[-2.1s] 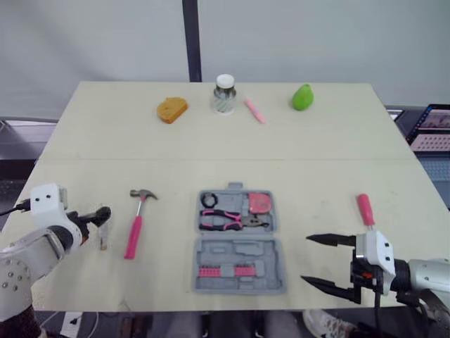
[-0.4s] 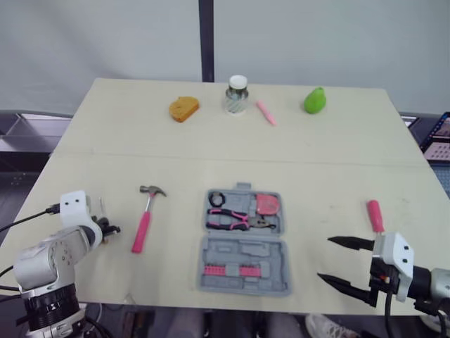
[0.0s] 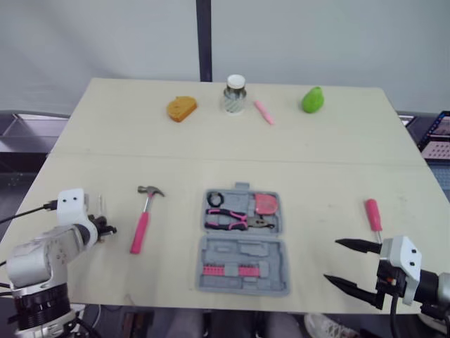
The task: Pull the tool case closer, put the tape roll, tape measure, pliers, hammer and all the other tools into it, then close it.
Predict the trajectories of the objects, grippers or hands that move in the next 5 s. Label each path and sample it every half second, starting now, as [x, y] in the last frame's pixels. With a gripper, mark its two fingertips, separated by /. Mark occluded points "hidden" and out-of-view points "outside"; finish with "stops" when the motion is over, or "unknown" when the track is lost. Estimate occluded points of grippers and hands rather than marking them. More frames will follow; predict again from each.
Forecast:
clear tester screwdriver: [101, 221] [153, 222] [180, 231] [194, 232] [208, 233] [221, 234] [225, 236] [229, 238] [232, 240] stops
left gripper: [99, 220]/[104, 220] [152, 223]/[155, 226] [178, 229]/[181, 234] [192, 230]/[195, 235] [207, 231]/[209, 236] [221, 232]/[222, 237] [225, 235]/[225, 240] [228, 237]/[228, 243] [231, 237]/[231, 244] [235, 231]/[235, 236] [239, 225]/[239, 229]
right gripper: [335, 241]/[323, 275] [339, 237]/[327, 271] [338, 241]/[328, 275] [340, 243]/[329, 277] [341, 245]/[330, 279] [342, 246]/[330, 281] [343, 250]/[331, 284] [343, 253]/[331, 287] [344, 255]/[332, 290] [344, 253]/[332, 287] [344, 251]/[331, 285]

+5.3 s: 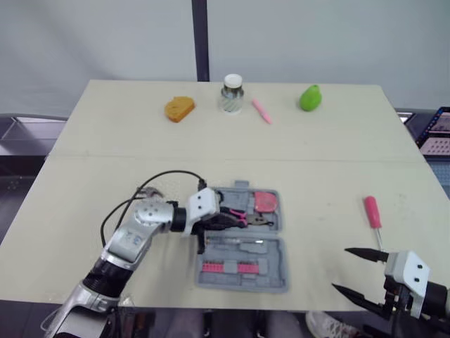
left gripper: [241, 221]/[242, 225] [238, 228]/[239, 231] [235, 235]/[236, 238] [233, 239]/[234, 242] [233, 240]/[234, 243] [235, 241]/[235, 244] [238, 243]/[238, 246] [238, 242]/[238, 245] stops

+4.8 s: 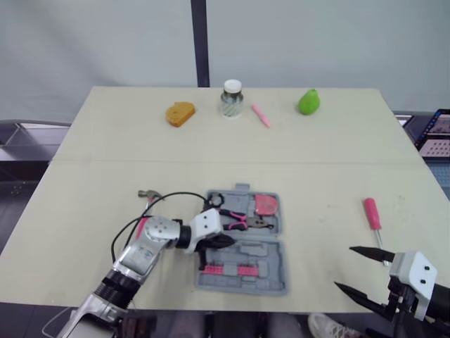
left gripper: [235, 240]/[236, 243] [236, 241]/[236, 244] [238, 241]/[238, 244] [232, 231]/[232, 233] [221, 214]/[222, 216] [210, 196]/[212, 199] [163, 226]/[165, 228] [148, 256]/[150, 259] [150, 252]/[152, 254] [154, 239]/[156, 241] [159, 226]/[161, 228]
right gripper: [349, 248]/[334, 282] [350, 248]/[335, 282] [351, 249]/[335, 284] [349, 245]/[333, 280] [345, 238]/[330, 272] [342, 230]/[326, 265] [337, 240]/[323, 275] [338, 257]/[324, 290] [337, 254]/[323, 287] [335, 246]/[321, 280] [333, 238]/[319, 273]

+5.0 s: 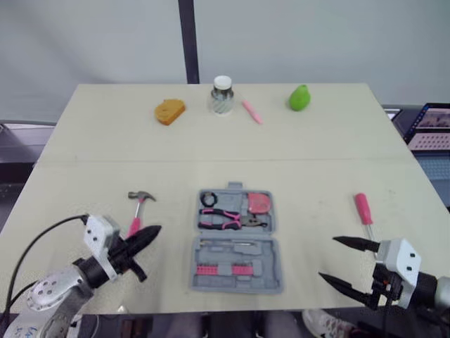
pink-handled hammer: [136, 225] [137, 223] [140, 222] [140, 222] [141, 221] [143, 220] [143, 219] [140, 219] [129, 219] [151, 219] [172, 219]
left gripper: [159, 226]/[161, 228] [122, 213]/[133, 214] [105, 205]/[137, 209] [119, 200]/[148, 202] [130, 202]/[156, 204] [137, 202]/[160, 203] [141, 201]/[156, 202] [143, 201]/[150, 202] [139, 201]/[144, 203] [167, 207]/[171, 210] [195, 213]/[197, 218]
right gripper: [333, 238]/[319, 273] [322, 232]/[314, 272] [319, 230]/[311, 269] [320, 225]/[312, 263] [323, 229]/[314, 267] [326, 230]/[315, 268] [327, 230]/[316, 267] [327, 228]/[316, 265] [330, 226]/[318, 263] [328, 226]/[316, 263] [326, 226]/[315, 263]

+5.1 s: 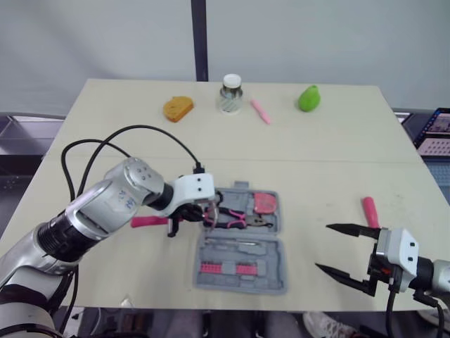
pink-handled hammer: [176, 219] [203, 228] [226, 237] [235, 243] [241, 252] [242, 254] stops
left gripper: [200, 214]/[202, 219] [226, 226]/[227, 231] [248, 237]/[249, 242] [259, 243]/[260, 247] [265, 252]/[266, 257] [265, 253]/[266, 259] [265, 254]/[266, 260] [267, 252]/[268, 259] [271, 246]/[273, 256] [270, 238]/[272, 249] [248, 223]/[249, 227]
right gripper: [326, 226]/[314, 263] [330, 234]/[321, 273] [335, 241]/[327, 281] [341, 243]/[335, 284] [340, 243]/[335, 283] [340, 243]/[334, 283] [339, 242]/[333, 283] [339, 242]/[333, 283] [340, 240]/[333, 281] [341, 239]/[333, 279] [342, 237]/[334, 276]

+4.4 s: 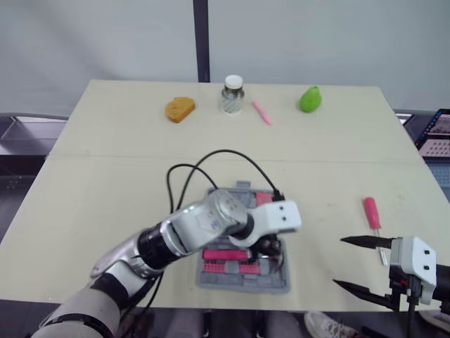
left gripper: [275, 242]/[277, 253] [253, 226]/[254, 232] [241, 241]/[241, 245] [238, 251]/[238, 255] [239, 252]/[239, 256] stops
right gripper: [340, 239]/[333, 280] [342, 237]/[334, 276] [342, 236]/[334, 275] [342, 237]/[333, 276] [343, 237]/[334, 276] [344, 237]/[335, 275] [346, 236]/[336, 274] [346, 236]/[336, 274] [348, 235]/[337, 273] stops

